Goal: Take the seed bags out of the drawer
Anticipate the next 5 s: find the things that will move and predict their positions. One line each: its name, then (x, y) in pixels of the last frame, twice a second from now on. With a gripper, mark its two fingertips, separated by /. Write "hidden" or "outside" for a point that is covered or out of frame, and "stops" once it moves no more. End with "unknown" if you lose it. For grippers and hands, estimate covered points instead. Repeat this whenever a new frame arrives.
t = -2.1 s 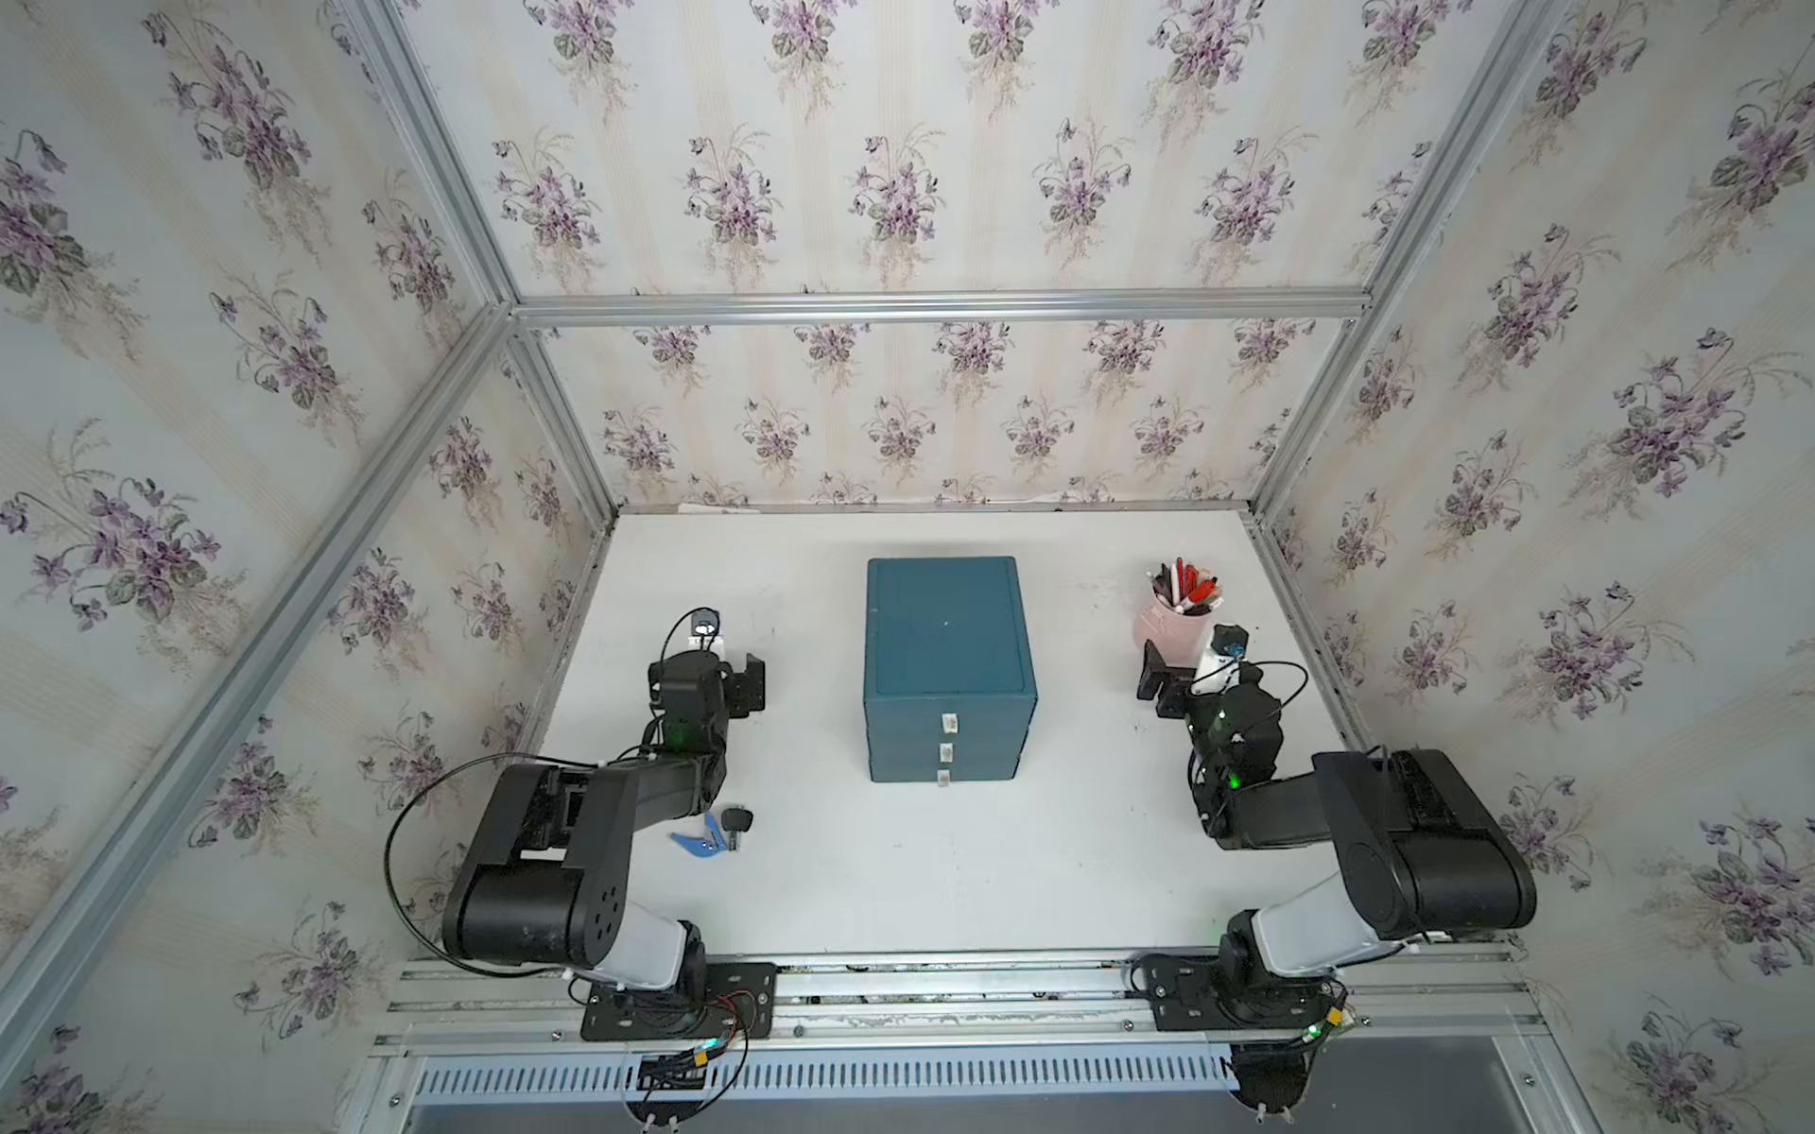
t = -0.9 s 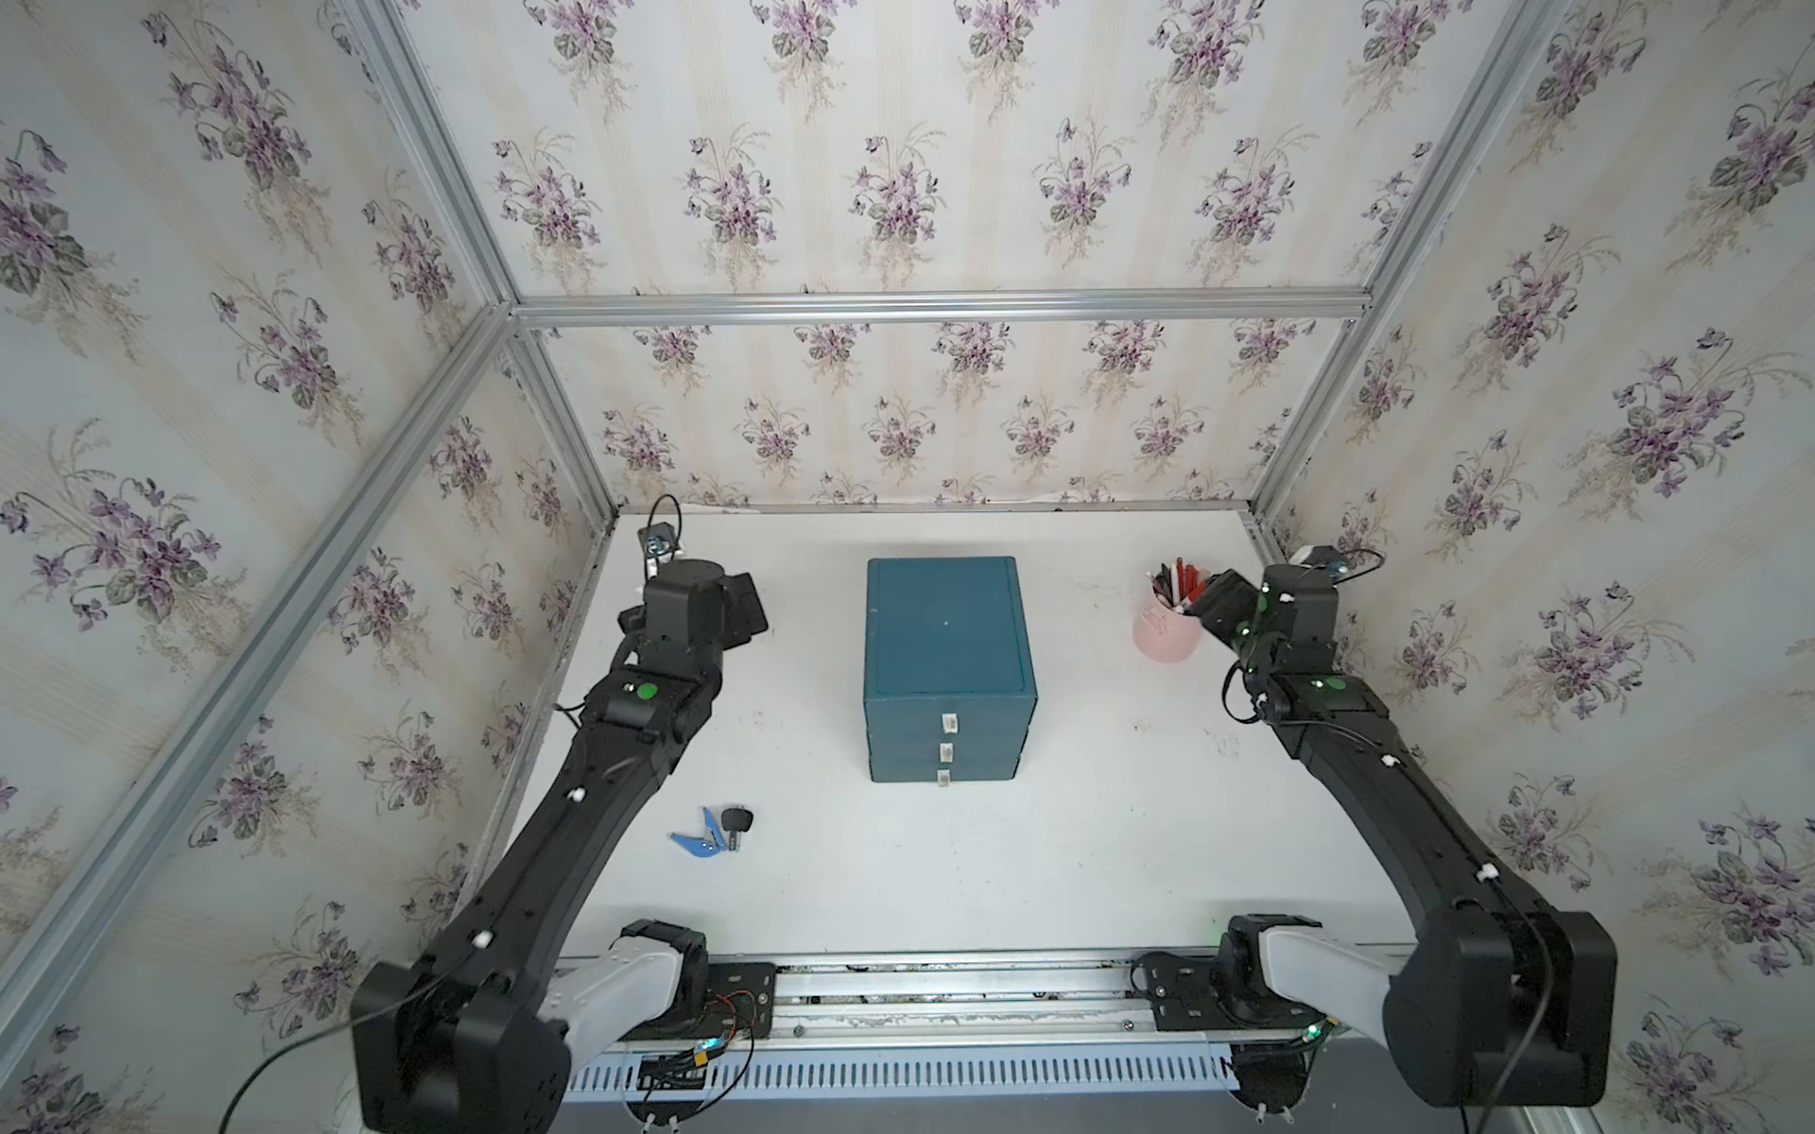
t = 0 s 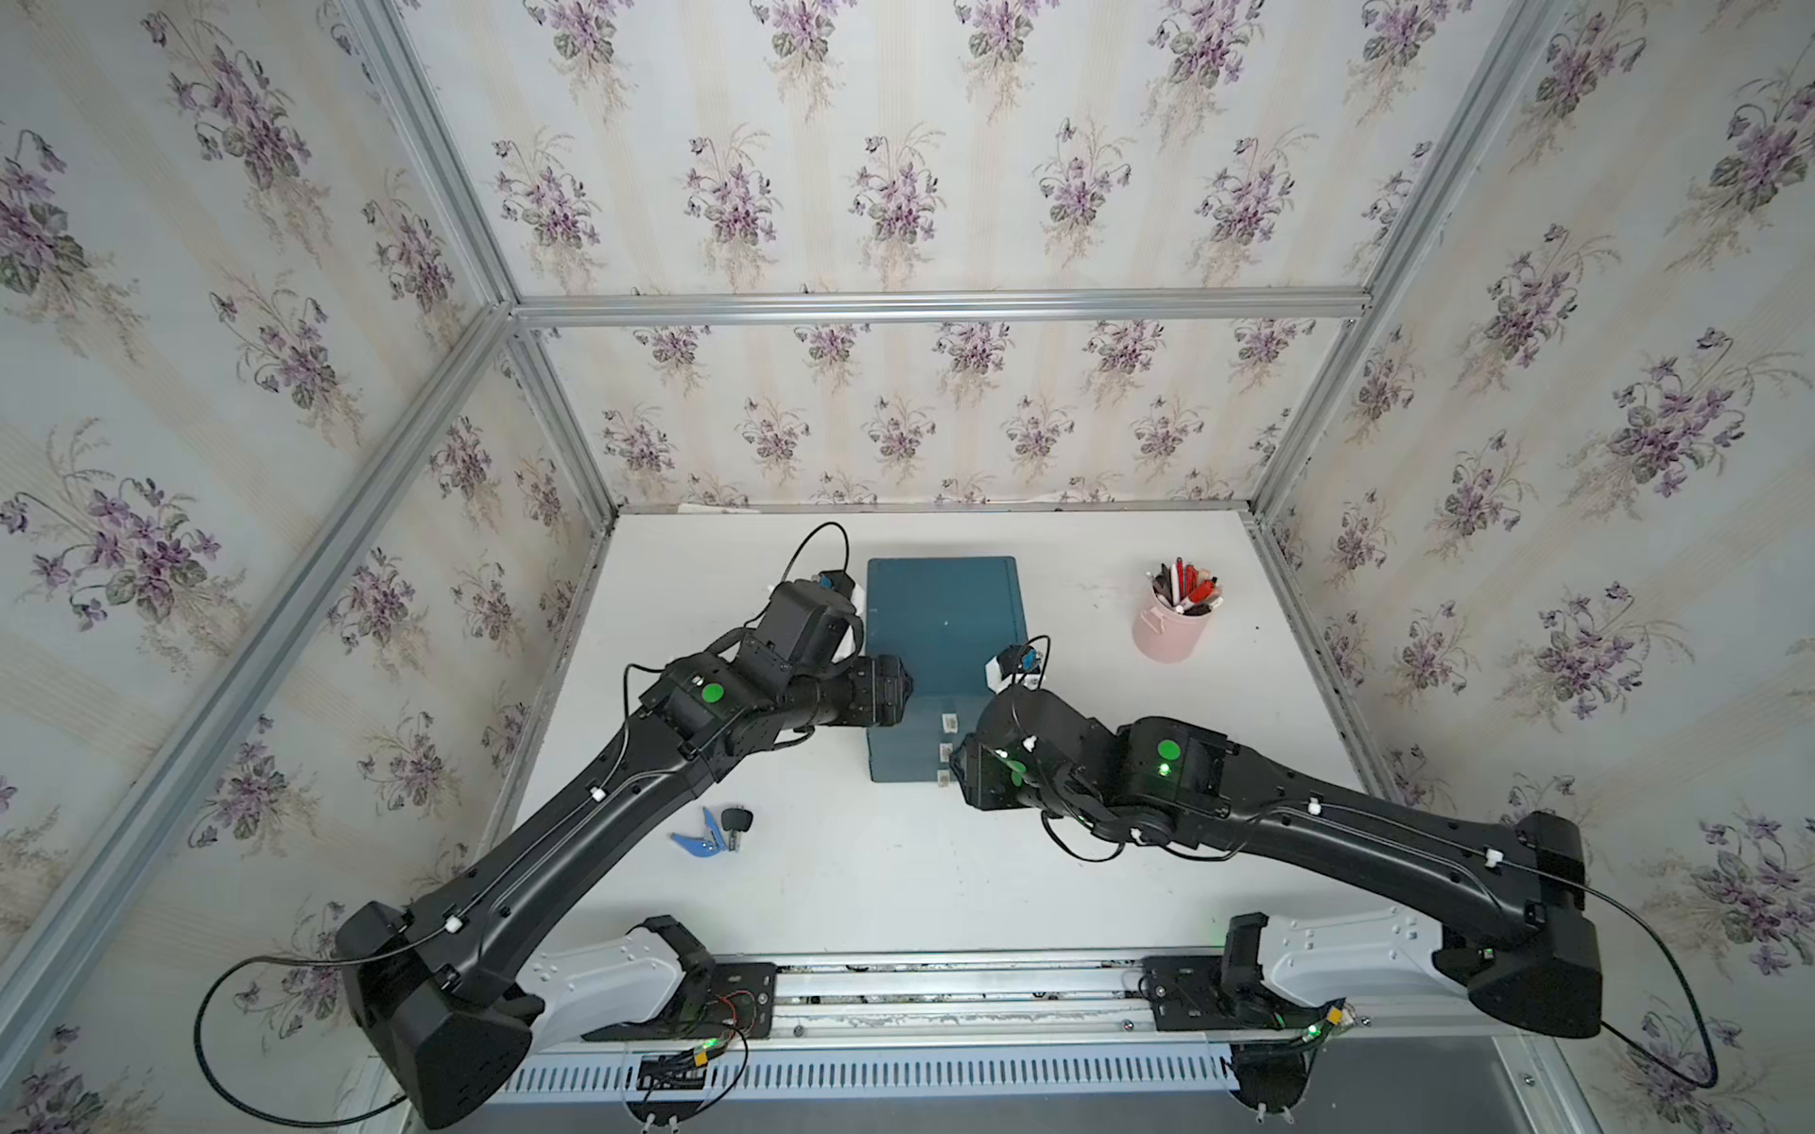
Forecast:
robot's left gripper: (849, 683)/(911, 683) (857, 690)/(912, 687) (843, 679)/(908, 676) (824, 653)/(893, 642) (820, 648)/(889, 633) (816, 664)/(884, 650) (822, 667)/(887, 654) (834, 671)/(893, 660) stops
robot's right gripper: (953, 760)/(990, 758) (927, 729)/(957, 728) (935, 718)/(970, 718) (940, 727)/(998, 725) (940, 735)/(997, 731) (939, 735)/(993, 730) (937, 729)/(986, 726) (934, 718)/(961, 718) (968, 761)/(970, 761) (924, 777)/(979, 767) (932, 728)/(962, 728)

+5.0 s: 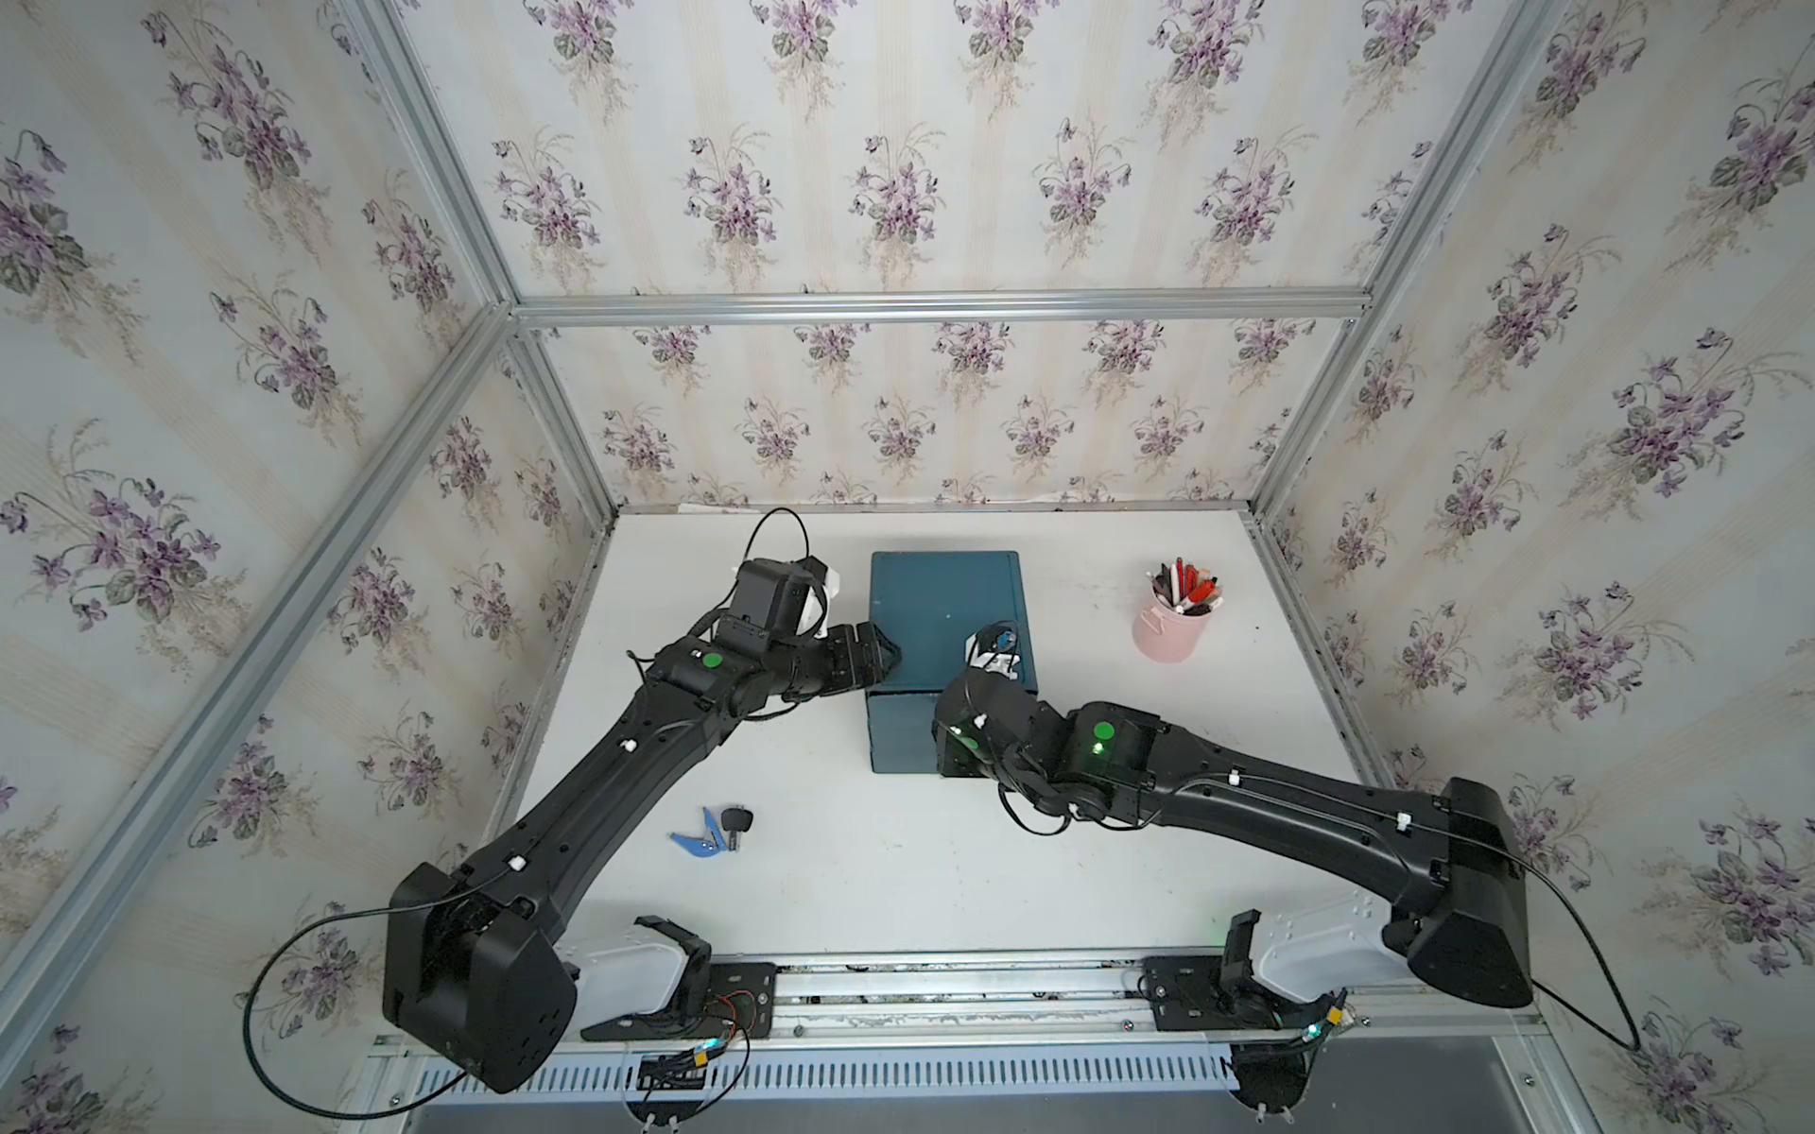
teal top drawer: (953, 709) (953, 716) (954, 735) (956, 749) (955, 757) (953, 757) (956, 757) (962, 757) (956, 759) (949, 768) (947, 774)
orange flower seed bag: hidden hidden (941, 706) (944, 733) (944, 743) (944, 743) (941, 743) (930, 746) (912, 749) (911, 752) (963, 738)
robot's right gripper: (934, 727)/(962, 728) (953, 725)/(956, 725) (962, 801)/(966, 801) (960, 828)/(964, 827) (947, 851)/(974, 842) (948, 756)/(1013, 744) (938, 749)/(1009, 747) (905, 724)/(970, 729) (926, 734)/(929, 734) (937, 721)/(939, 722) (986, 665)/(988, 665)

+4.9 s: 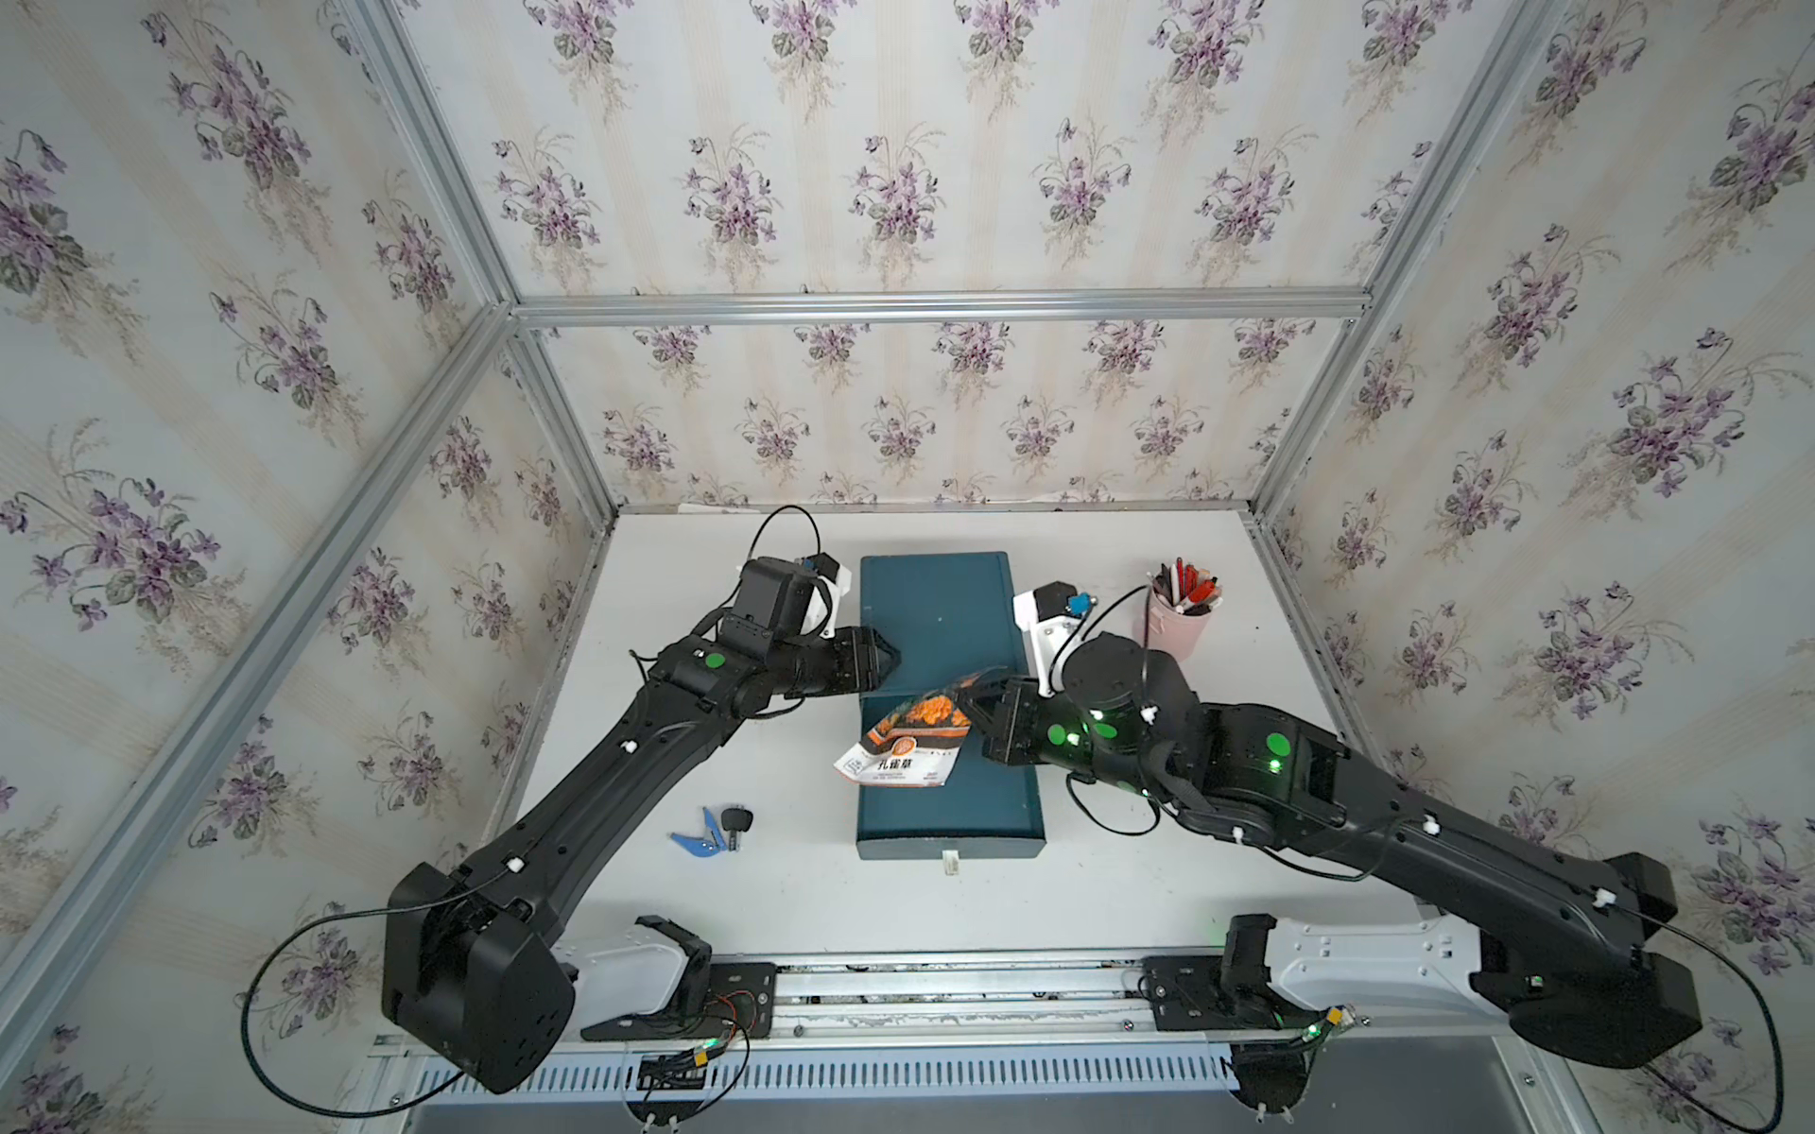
teal top drawer: (947, 774) (947, 774) (947, 774) (947, 774) (947, 774) (947, 774) (948, 772) (949, 758) (947, 725) (945, 709) (944, 706)
orange flower seed bag: (913, 737) (1100, 741) (1166, 736) stops
robot's right gripper: (957, 697)/(959, 697) (1180, 635)/(1182, 637) (1210, 750)/(1211, 752) (1187, 717)/(1221, 754) (1064, 724)/(1133, 736) (962, 862)/(1023, 814) (927, 948)/(987, 884) (915, 843)/(960, 818) (924, 750)/(954, 742) (925, 713)/(948, 711) (940, 776)/(985, 774)

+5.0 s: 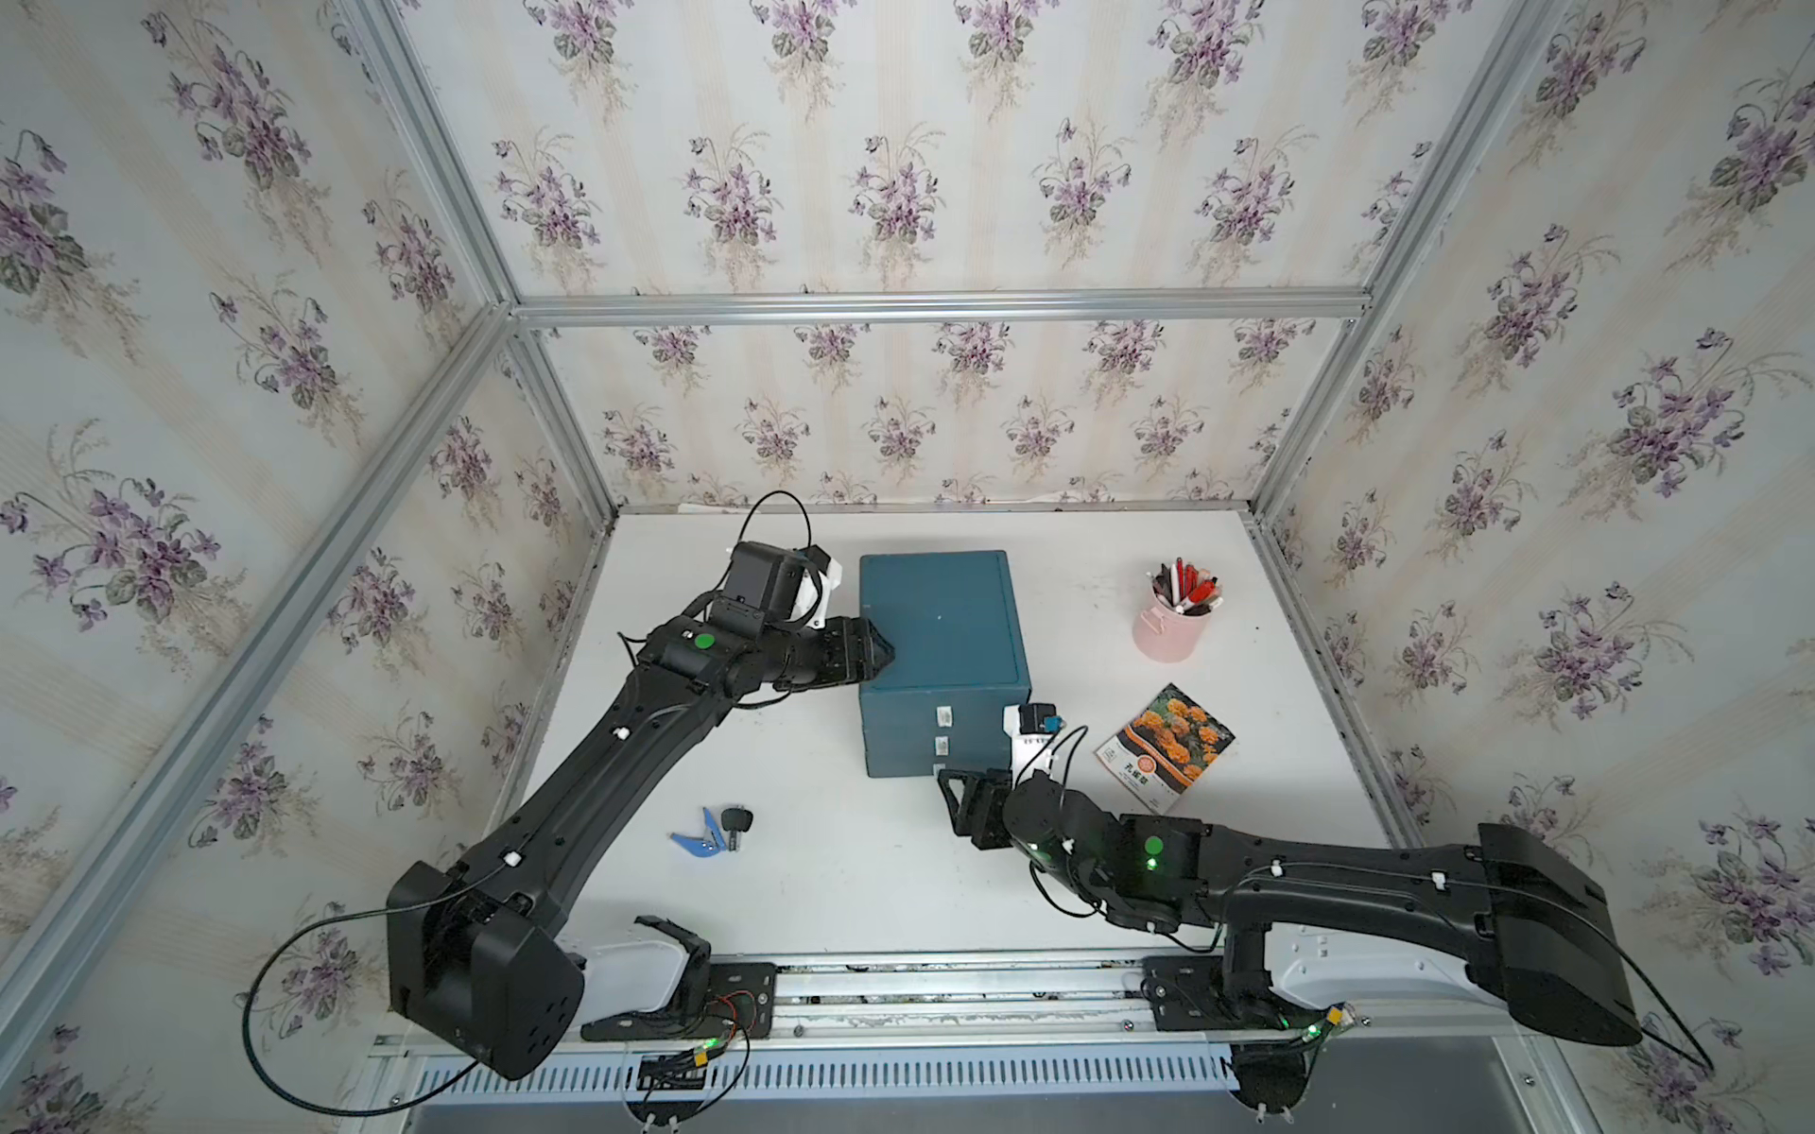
teal middle drawer: (942, 740) (945, 737) (947, 734) (947, 733) (945, 732) (949, 752) (953, 777) (953, 777) (953, 777) (957, 771) (949, 759)
robot's left gripper: (847, 660)/(892, 651) (850, 654)/(895, 645) (849, 656)/(894, 649) (849, 655)/(893, 651) (852, 656)/(895, 653) (870, 647)/(906, 643) (872, 645)/(907, 641) (853, 641)/(899, 636) (824, 675)/(873, 670) (827, 773)/(871, 765) (856, 787)/(898, 780)
robot's right gripper: (940, 776)/(985, 774) (933, 756)/(956, 762) (950, 752)/(964, 758) (943, 736)/(953, 741) (941, 738)/(943, 739) (946, 793)/(948, 793) (958, 844)/(960, 844) (945, 857)/(991, 846) (938, 745)/(994, 740) (928, 773)/(988, 772) (926, 761)/(968, 764)

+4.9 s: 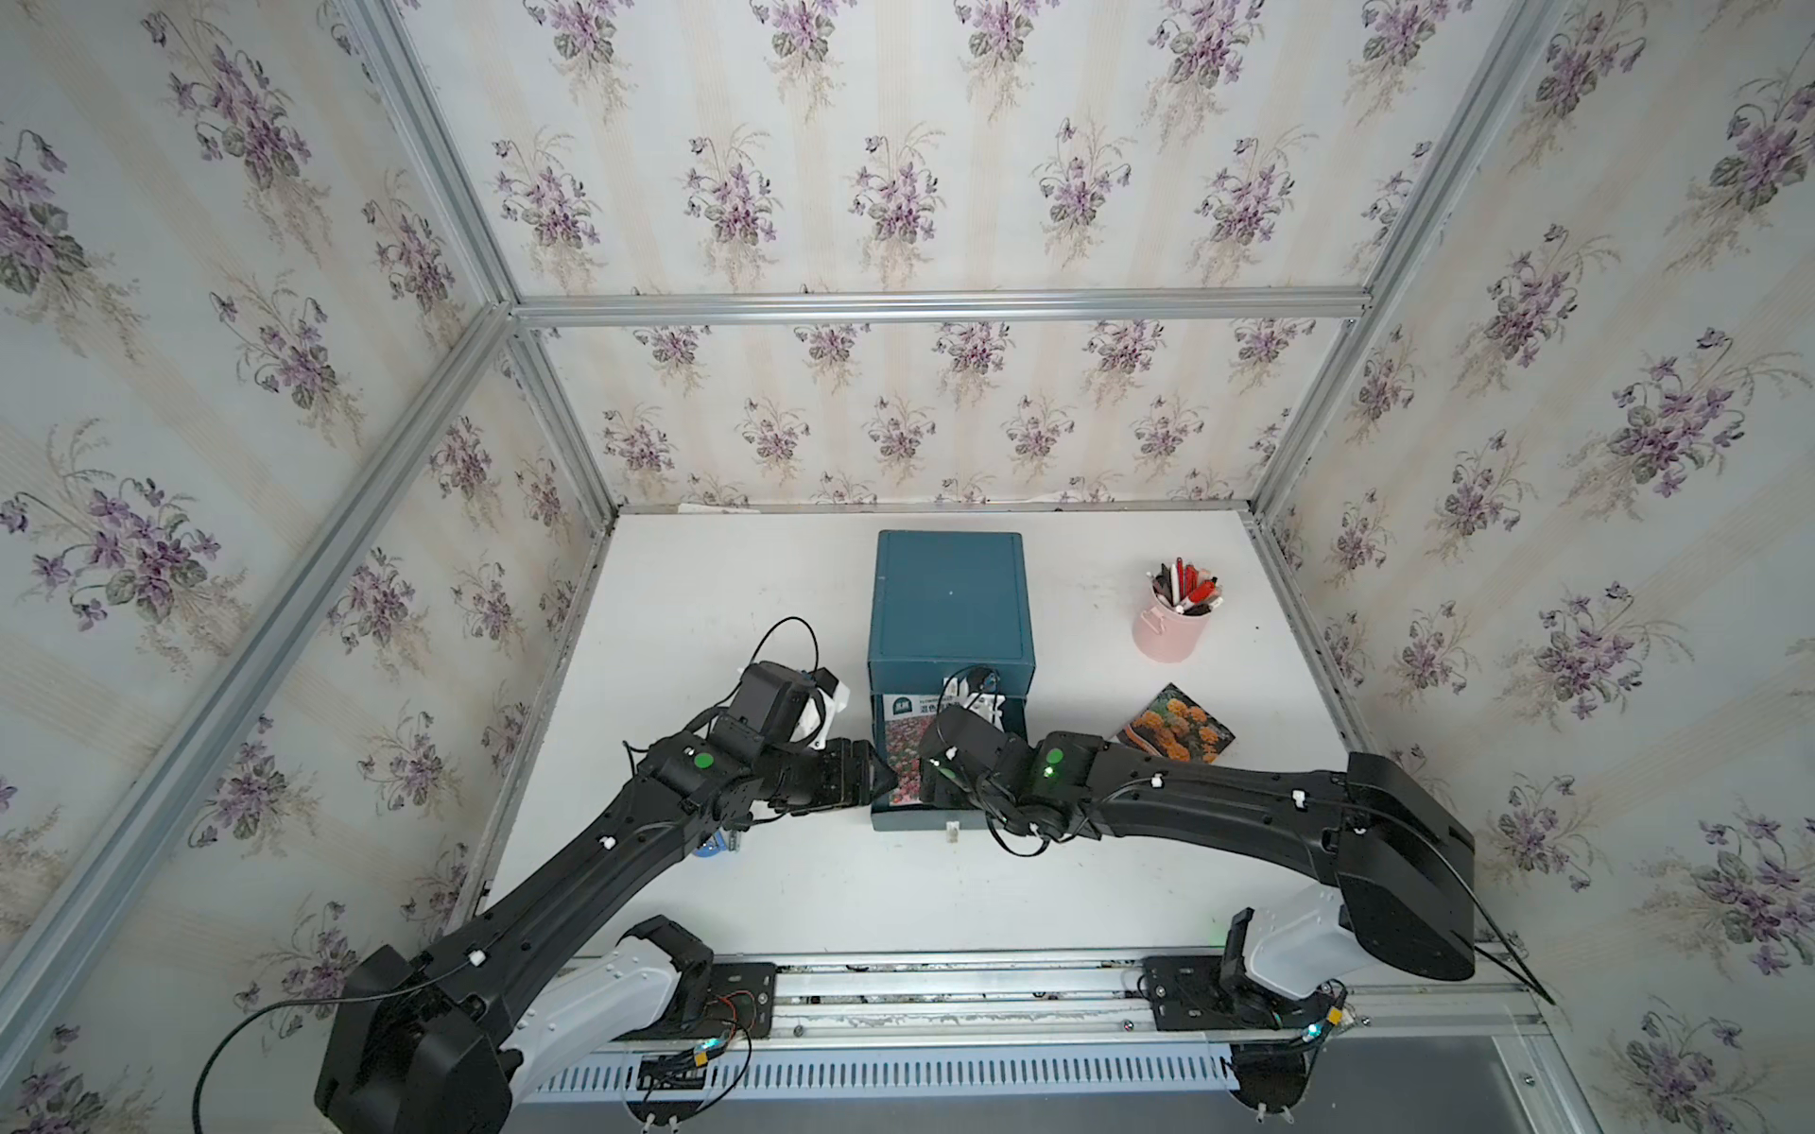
mixed small-flower seed bag: (927, 751) (921, 738) (950, 734) (1093, 695) (1145, 745) (1111, 746) (1090, 740) stops
robot's left gripper: (853, 787)/(896, 780) (859, 792)/(894, 787) (850, 790)/(893, 783) (848, 752)/(900, 745) (829, 709)/(888, 704) (822, 712)/(881, 706) (817, 717)/(876, 711) (822, 653)/(884, 642) (857, 623)/(909, 611) (861, 651)/(902, 643) (860, 667)/(897, 660)
robot's right gripper: (923, 764)/(976, 767) (943, 752)/(946, 752) (958, 726)/(960, 726) (1129, 682)/(1132, 683) (1174, 763)/(1176, 764) (1126, 753)/(1128, 753) (1101, 733)/(1133, 743) (1046, 758)/(1099, 759) (948, 902)/(986, 879) (964, 814)/(978, 812) (973, 755)/(980, 754)

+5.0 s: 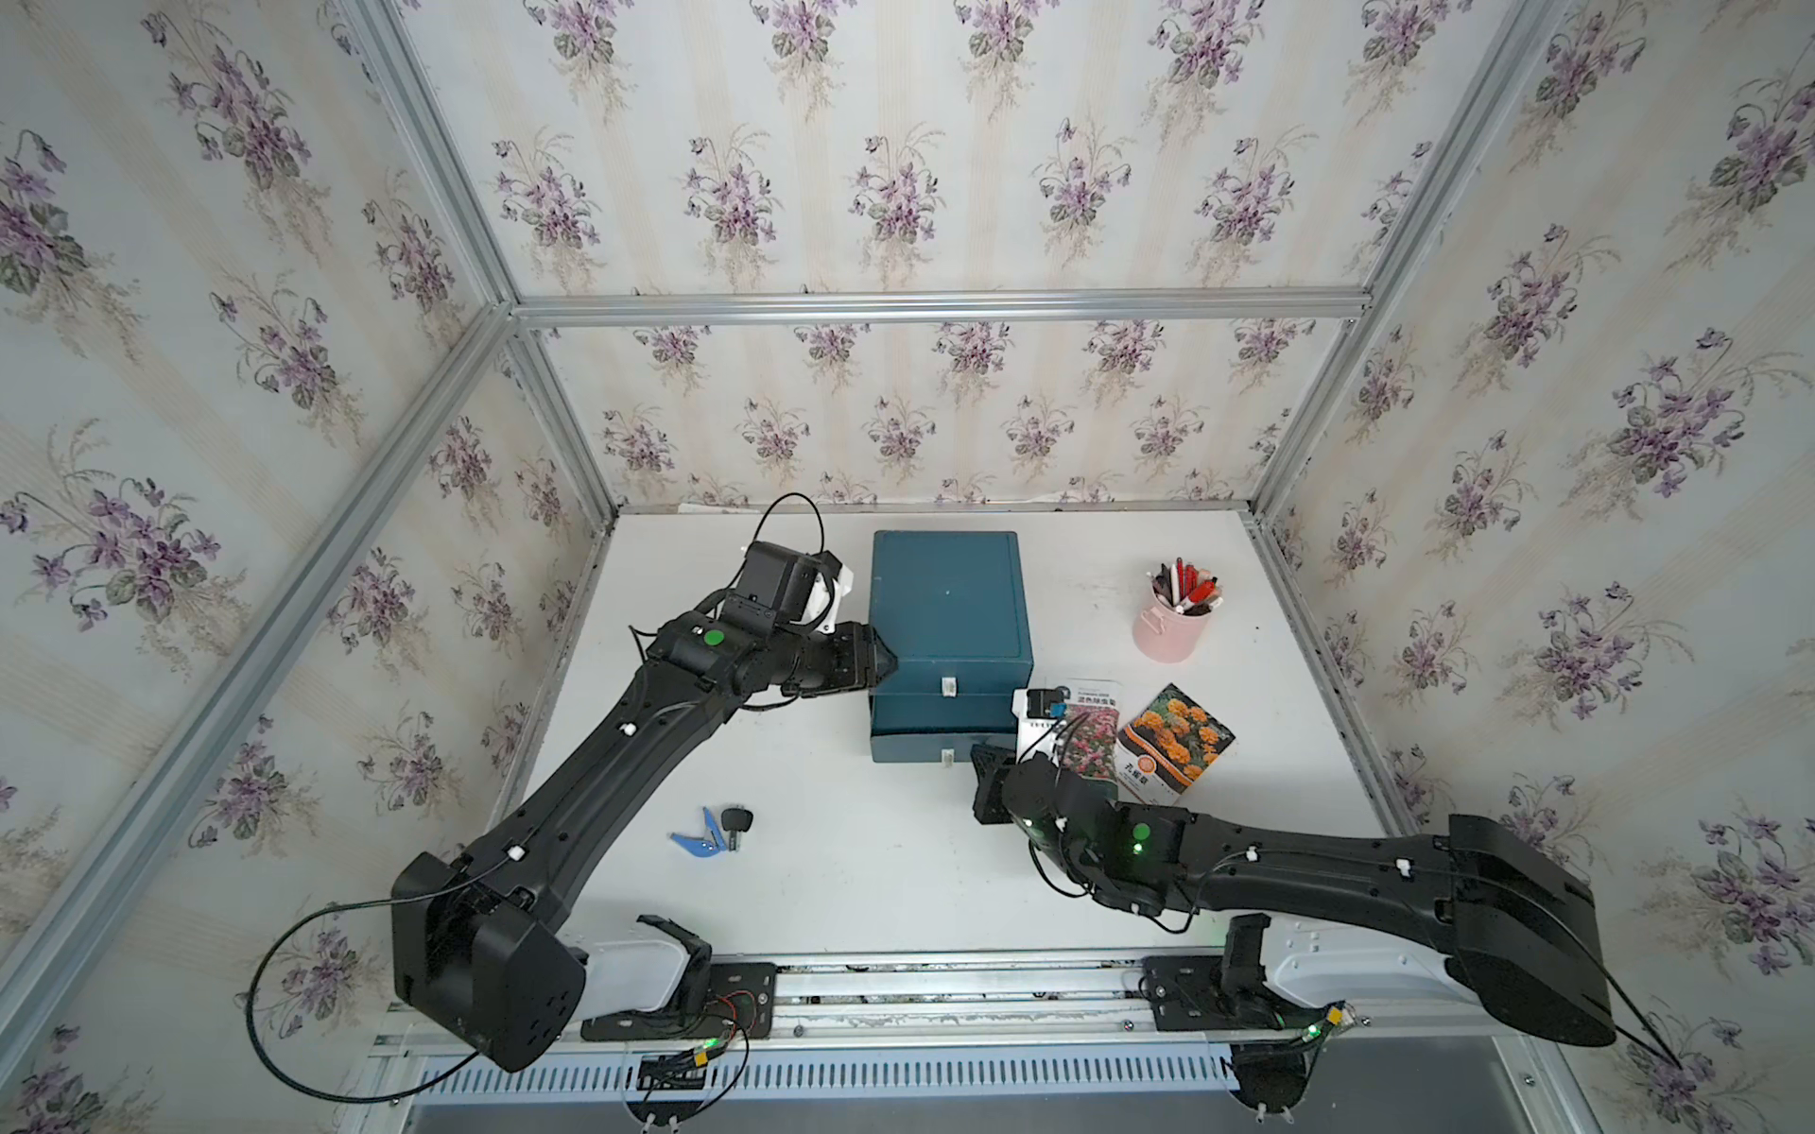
teal bottom drawer: hidden (944, 737) (947, 735) (947, 734) (947, 734) (947, 734) (950, 743) (953, 783) (955, 794) stops
pink flower seed bag: hidden hidden hidden hidden hidden hidden (948, 710) (953, 764) (955, 782) stops
robot's left gripper: (860, 669)/(896, 662) (853, 675)/(896, 668) (859, 628)/(907, 621) (858, 630)/(902, 624) (863, 629)/(906, 624) (865, 627)/(906, 624) (867, 626)/(907, 624) (872, 628)/(909, 623) (873, 627)/(910, 621) (869, 628)/(910, 621) (837, 630)/(889, 622)
robot's right gripper: (973, 750)/(980, 750) (968, 712)/(976, 712) (968, 707)/(979, 707) (971, 761)/(995, 769) (946, 752)/(958, 762) (948, 739)/(955, 748) (955, 756)/(956, 757) (963, 841)/(965, 841) (963, 866)/(965, 867) (936, 872)/(980, 870) (943, 791)/(1011, 787)

